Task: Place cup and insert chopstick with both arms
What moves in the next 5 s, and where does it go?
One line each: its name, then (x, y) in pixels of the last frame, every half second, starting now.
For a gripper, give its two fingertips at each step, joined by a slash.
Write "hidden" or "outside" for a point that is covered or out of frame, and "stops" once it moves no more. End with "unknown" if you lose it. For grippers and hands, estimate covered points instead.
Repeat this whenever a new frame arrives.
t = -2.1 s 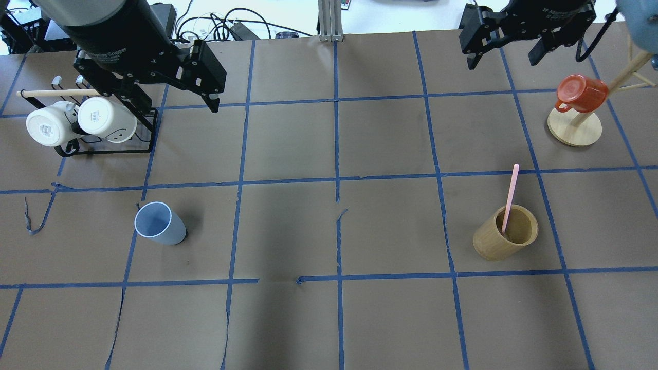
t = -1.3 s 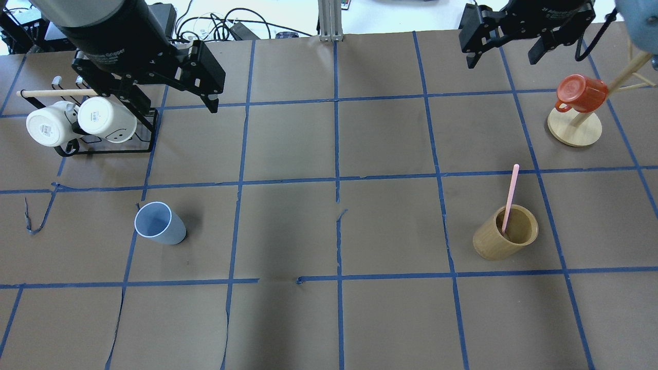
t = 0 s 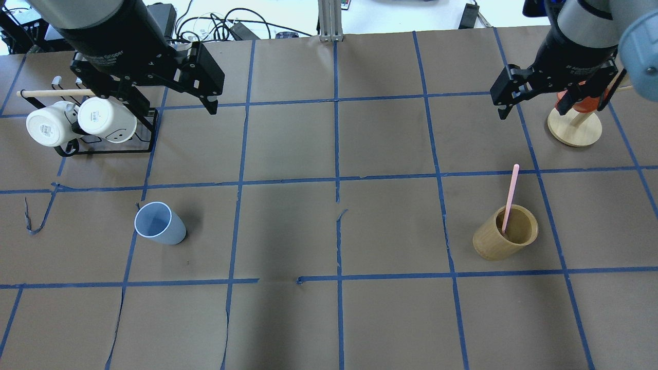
robot's right gripper: (503, 114)/(558, 111) (504, 117)/(558, 114) (499, 142)/(549, 141) (492, 170)/(539, 169) (492, 174)/(538, 172) (490, 179)/(536, 178) (496, 186)/(527, 185) (501, 189)/(521, 188) stops

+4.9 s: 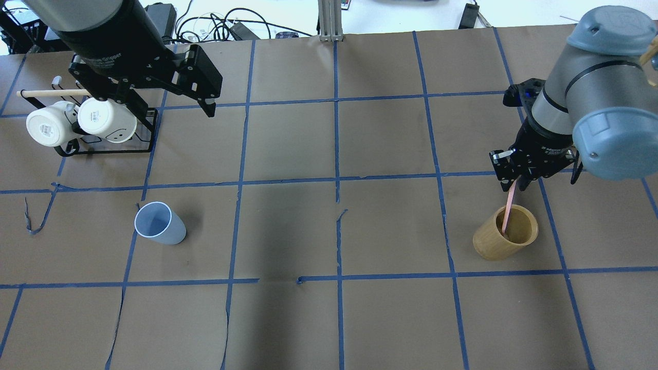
light blue cup: (160, 223) (160, 223) (160, 223) (160, 223) (160, 223) (160, 223) (160, 223) (160, 225) (160, 215) (212, 198) (279, 169)
pink chopstick: (508, 208) (507, 209) (507, 209) (511, 204) (519, 194) (505, 180) (488, 163) (471, 155) (460, 153) stops
robot's left gripper: (148, 113)/(210, 111) (145, 117)/(207, 116) (144, 118)/(206, 117) (143, 133)/(204, 132) (142, 193)/(195, 192) (154, 223)/(196, 226) (156, 230)/(191, 235) (170, 233)/(183, 234) (173, 220)/(175, 220) (223, 193)/(225, 192) (293, 161)/(294, 160)
robot's right gripper: (504, 187)/(520, 186) (507, 186)/(516, 186) (511, 179)/(515, 179) (515, 171)/(520, 171) (530, 149)/(535, 148) (540, 127)/(545, 126) (512, 116)/(518, 116) (471, 111)/(476, 111) (466, 111)/(471, 111) stops

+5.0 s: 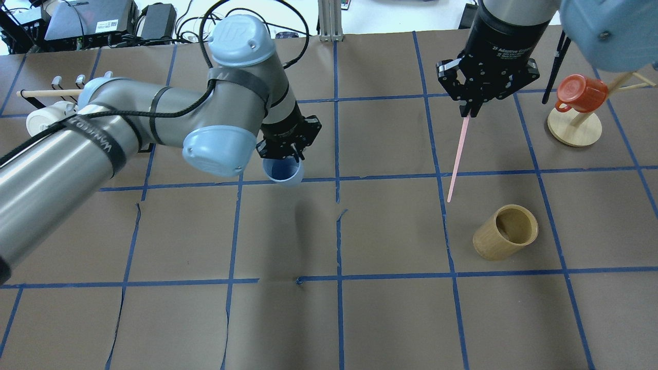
light blue cup: (283, 168) (325, 145) (342, 142) stops
pink chopstick: (459, 154) (459, 154) (459, 153) (449, 137) (436, 117) (408, 106) (374, 97) (348, 94) (348, 105) (350, 113) (356, 116)
robot's left gripper: (296, 159)/(298, 158) (340, 134)/(342, 133) (349, 134)/(357, 132) (336, 105)/(373, 94) (295, 94)/(342, 90) (183, 141)/(239, 141) (133, 126)/(191, 122) (127, 97)/(185, 94) stops
robot's right gripper: (465, 113)/(470, 113) (465, 113)/(470, 113) (465, 113)/(470, 113) (464, 105)/(469, 105) (446, 80)/(451, 80) (411, 66)/(415, 66) (361, 61)/(365, 61) (353, 62)/(357, 62) (352, 74)/(356, 75) (344, 78)/(361, 80) (339, 66)/(367, 68)

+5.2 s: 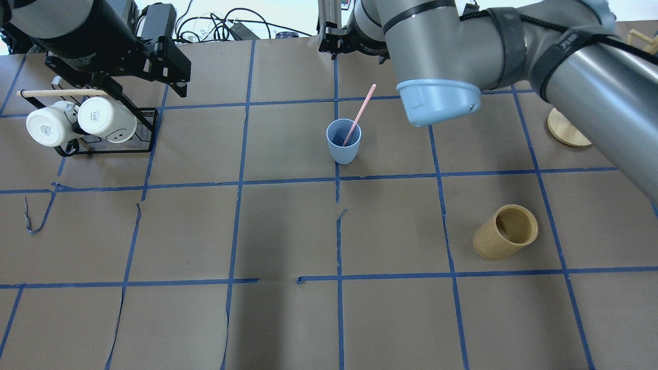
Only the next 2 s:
robot's right gripper: (338, 55)/(379, 60) (400, 53)/(452, 54) (456, 73)/(513, 69) (463, 91)/(519, 84) (467, 90)/(524, 83)

